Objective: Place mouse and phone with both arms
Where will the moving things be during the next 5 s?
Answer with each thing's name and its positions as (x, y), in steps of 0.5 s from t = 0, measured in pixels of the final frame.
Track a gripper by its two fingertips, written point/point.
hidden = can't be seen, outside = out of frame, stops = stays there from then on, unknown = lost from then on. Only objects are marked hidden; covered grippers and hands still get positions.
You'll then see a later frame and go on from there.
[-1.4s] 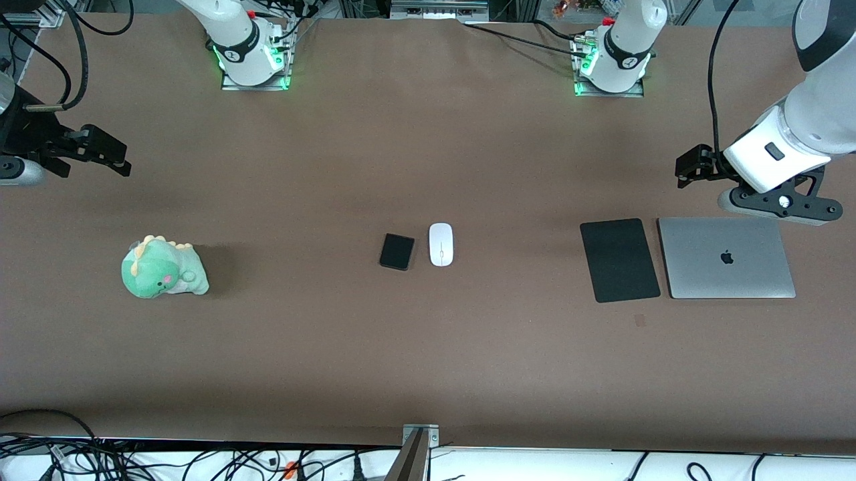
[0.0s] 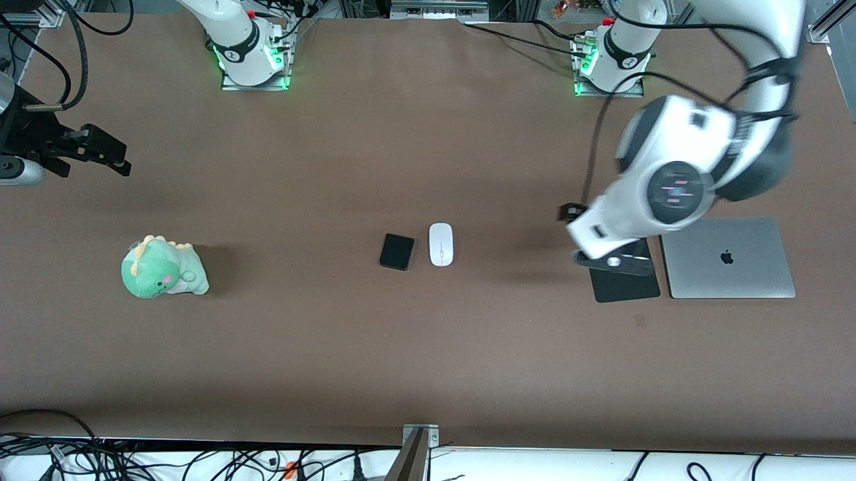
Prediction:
white computer mouse: (441, 244) hidden hidden hidden (441, 244) hidden hidden hidden hidden (618, 253) (618, 253)
robot's left gripper: (569, 219)/(614, 226) (465, 259)/(504, 262) (427, 244)/(462, 249) (427, 247)/(461, 252) (426, 244)/(455, 248) (444, 251)/(466, 253) (524, 249)/(550, 248) (599, 266)/(625, 267) (595, 263)/(618, 264) (610, 255)/(632, 255) (605, 256)/(641, 257)
robot's right gripper: (71, 173)/(126, 172) (71, 173)/(126, 172) (71, 173)/(126, 172) (71, 173)/(126, 172) (121, 191)/(170, 189) (138, 196)/(186, 192) (163, 211)/(209, 207) (200, 230)/(243, 225) (267, 236)/(309, 237) (336, 242)/(373, 250) (370, 251)/(404, 259)

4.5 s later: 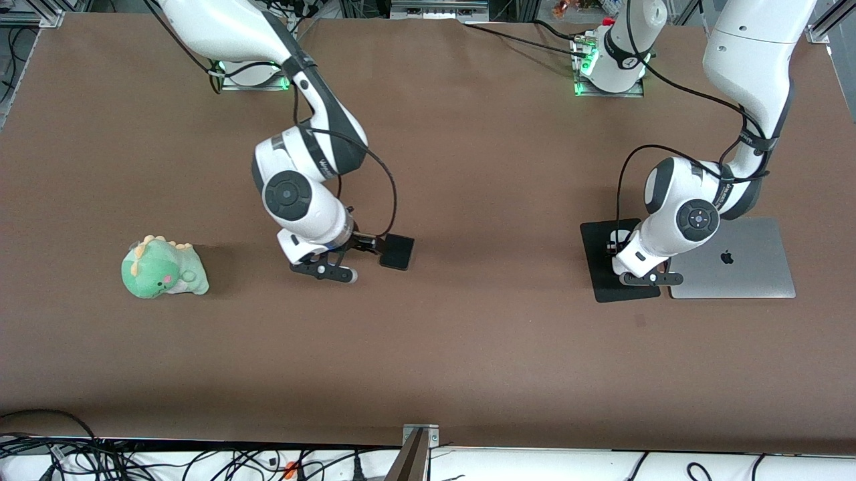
small black phone: (396, 251) (396, 251) (396, 251) (396, 251) hidden hidden hidden (247, 268) (237, 267) stops
robot's left gripper: (610, 255)/(632, 256) (605, 256)/(641, 257) (642, 237)/(688, 240) (672, 229)/(724, 238) (679, 211)/(735, 221) (696, 167)/(752, 176) (690, 157)/(746, 166) (689, 158)/(745, 168) (693, 170)/(749, 179) (706, 172)/(763, 179) (709, 172)/(766, 179)
robot's right gripper: (335, 242)/(372, 249) (370, 250)/(404, 258) (378, 252)/(410, 259) (382, 254)/(410, 259) (367, 259)/(394, 263) (309, 282)/(339, 281) (254, 287)/(283, 282) (236, 273)/(265, 268) (221, 272)/(251, 269) (220, 274)/(255, 270) (204, 277)/(242, 274)

